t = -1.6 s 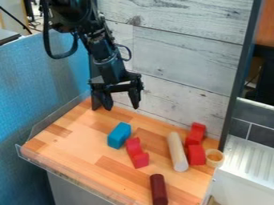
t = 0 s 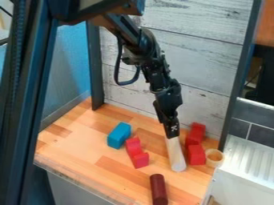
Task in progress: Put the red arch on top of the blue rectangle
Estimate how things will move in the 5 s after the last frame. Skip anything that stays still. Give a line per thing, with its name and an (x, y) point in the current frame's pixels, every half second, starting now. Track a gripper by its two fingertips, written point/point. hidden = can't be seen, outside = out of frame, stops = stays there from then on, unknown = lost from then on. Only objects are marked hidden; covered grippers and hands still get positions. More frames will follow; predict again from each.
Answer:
red arch block: (196, 135) (195, 136) (195, 136) (195, 137) (195, 138) (193, 139) (190, 140) (164, 127) (151, 125) (135, 120) (125, 118)
light wooden cylinder: (176, 152) (175, 152) (175, 152) (175, 152) (175, 152) (174, 152) (174, 152) (161, 152) (152, 152) stops
red cube: (196, 155) (196, 155) (196, 155) (196, 155) (197, 155) (198, 164) (198, 173) stops
black robot gripper: (169, 123)/(173, 137) (178, 126)/(181, 140) (187, 129)/(189, 142) (192, 132)/(193, 144) (195, 136)/(194, 147) (192, 138)/(191, 147) (190, 141)/(188, 148) (163, 129)/(163, 136) (150, 128)/(152, 135) (135, 121)/(140, 128) (127, 118)/(134, 126)

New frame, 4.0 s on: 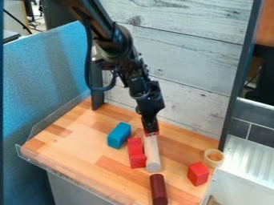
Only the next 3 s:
red arch block: (151, 125) (135, 120) (125, 118) (124, 121) (121, 121) (117, 121) (115, 124)
black robot gripper: (150, 128)/(152, 135) (135, 121)/(140, 128) (127, 118)/(134, 126) (127, 121)/(135, 128) (124, 121)/(132, 128) (120, 121)/(128, 128) (118, 125)/(127, 132)

